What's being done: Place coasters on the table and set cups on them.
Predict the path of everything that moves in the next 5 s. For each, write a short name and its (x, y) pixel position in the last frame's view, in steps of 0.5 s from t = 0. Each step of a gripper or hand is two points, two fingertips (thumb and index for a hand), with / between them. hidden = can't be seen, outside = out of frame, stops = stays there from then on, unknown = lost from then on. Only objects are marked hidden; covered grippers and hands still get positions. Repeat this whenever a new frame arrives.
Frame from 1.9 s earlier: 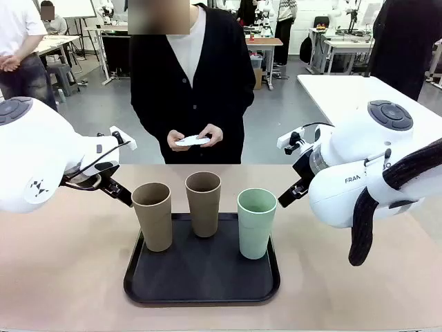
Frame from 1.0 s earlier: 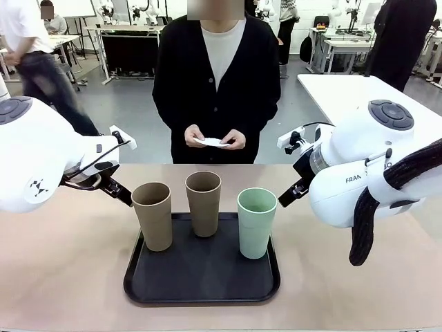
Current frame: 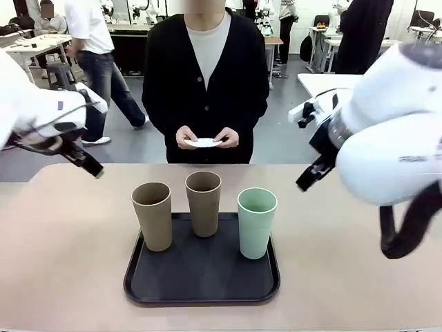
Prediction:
white scalloped coaster: (206, 143) (206, 142) (205, 142) (204, 143) (203, 144) (202, 144) (220, 150) (280, 174) (315, 191) stops
white scalloped coaster: (201, 142) (201, 142) (200, 142) (200, 143) (198, 144) (197, 143) (196, 144) (193, 145) (191, 145) (192, 143) (186, 143)
hand on the left: (197, 140)/(196, 147) (197, 140)/(198, 146) (195, 140)/(197, 146) (194, 142)/(195, 147) (191, 142)/(192, 148) (189, 142)/(191, 148) (189, 143)/(189, 148) (188, 143)/(186, 148) (185, 143)/(182, 148) (185, 142)/(185, 148) (180, 143)/(181, 148)
hand on the right: (214, 140)/(217, 146) (214, 140)/(213, 146) (215, 141)/(214, 147) (215, 142)/(216, 147) (212, 143)/(214, 148) (211, 143)/(212, 148) (230, 147)/(229, 153) (286, 169)/(291, 169) (309, 177)/(322, 176) (241, 153)/(248, 157) (194, 142)/(195, 147)
robot's left gripper: (95, 176)/(69, 157) (69, 195)/(48, 178) (69, 176)/(52, 172) (28, 152)/(35, 175) (37, 167)/(37, 192) (17, 168)/(12, 195) (11, 175)/(5, 202) stops
robot's right gripper: (333, 167)/(307, 187) (374, 187)/(345, 211) (366, 178)/(338, 186) (387, 197)/(373, 179) (413, 221)/(404, 202) outside stops

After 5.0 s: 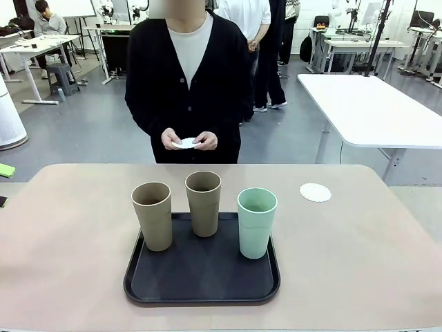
white scalloped coaster: (186, 143) (185, 143) (188, 144) (194, 144) (198, 143) (198, 143) (199, 143) (199, 142) (199, 141) stops
hand on the left: (180, 143)/(181, 148) (179, 143)/(179, 148) (182, 143)/(182, 148) (189, 143)/(189, 149) (192, 143)/(193, 148) (193, 142)/(193, 147) (193, 142)/(194, 147) (194, 142)/(194, 147) (194, 140)/(196, 145) stops
hand on the right: (194, 142)/(195, 147) (192, 142)/(193, 147) (195, 142)/(195, 147) (202, 142)/(202, 147) (206, 142)/(205, 147) (207, 142)/(206, 147) (207, 142)/(205, 148) (207, 142)/(205, 147) (208, 140)/(204, 146) stops
robot's right gripper: outside (410, 134)/(399, 138) (356, 134)/(349, 153) (346, 169)/(354, 189) (348, 168)/(355, 188) (329, 174)/(350, 206) (303, 175)/(314, 202) (302, 179)/(310, 205) (302, 182)/(310, 206) (296, 191)/(304, 218) (276, 210)/(287, 237)

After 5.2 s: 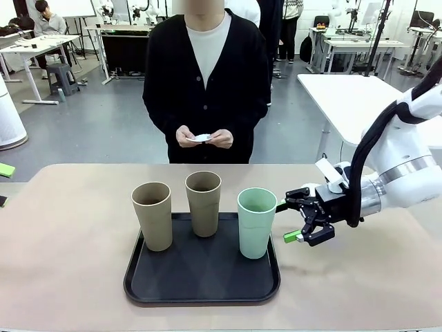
mint green cup: (256, 222) (256, 222) (256, 222) (256, 222) (256, 222) (256, 222) (255, 223) (257, 220) (271, 204) (289, 184) (307, 164)
hand on the left: (194, 138)/(198, 143) (191, 138)/(196, 143) (187, 137)/(194, 143) (185, 137)/(192, 143) (186, 138)/(193, 144) (187, 137)/(192, 143) (190, 134)/(195, 139) (191, 132)/(196, 137) stops
robot's right gripper: (272, 212)/(283, 238) (269, 212)/(280, 238) (262, 213)/(274, 239) (257, 215)/(269, 239) (252, 215)/(264, 239) (248, 217)/(261, 241) (244, 226)/(249, 234) (245, 217)/(256, 238) (278, 173)/(287, 195) (298, 156)/(307, 178) (297, 156)/(306, 178)

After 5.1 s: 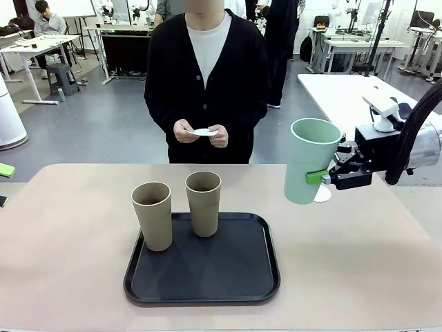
mint green cup: (311, 160) (347, 129) (362, 112) (358, 113) (353, 117) (347, 122) (337, 141) (331, 155) (327, 162) (324, 163) (323, 165)
robot's right gripper: (300, 155)/(308, 176) (349, 122)/(352, 134) (355, 107)/(357, 117) (343, 116)/(347, 126) (338, 120)/(343, 131) (338, 122)/(342, 132) (326, 141)/(331, 153) (323, 155)/(330, 167) (319, 160)/(326, 171) (315, 161)/(323, 172) (314, 164)/(322, 174)

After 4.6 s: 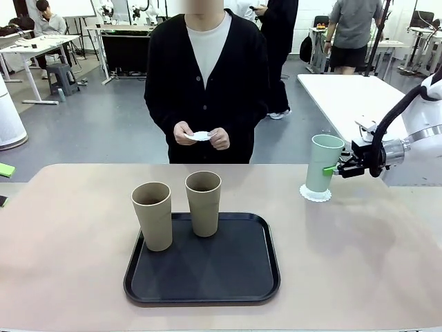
robot's right gripper: (315, 161)/(323, 172) (314, 164)/(322, 175) (314, 165)/(322, 175) (314, 167)/(322, 177) (313, 169)/(321, 179) (312, 168)/(320, 178) (310, 168)/(319, 178) (311, 167)/(321, 179) (311, 171)/(323, 183) (312, 171)/(324, 183) (317, 171)/(329, 183)

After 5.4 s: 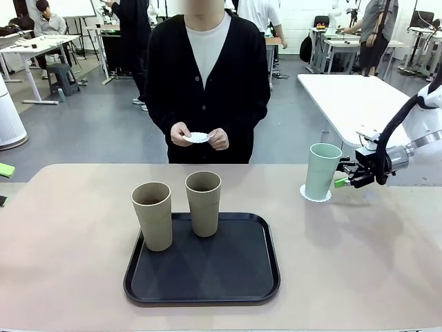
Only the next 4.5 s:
robot's right gripper: (322, 173)/(335, 185) (356, 165)/(364, 177) (378, 153)/(369, 157) (391, 156)/(369, 158) (393, 156)/(372, 157) (393, 156)/(371, 158) (394, 158)/(371, 159) (415, 176)/(398, 159) outside outside

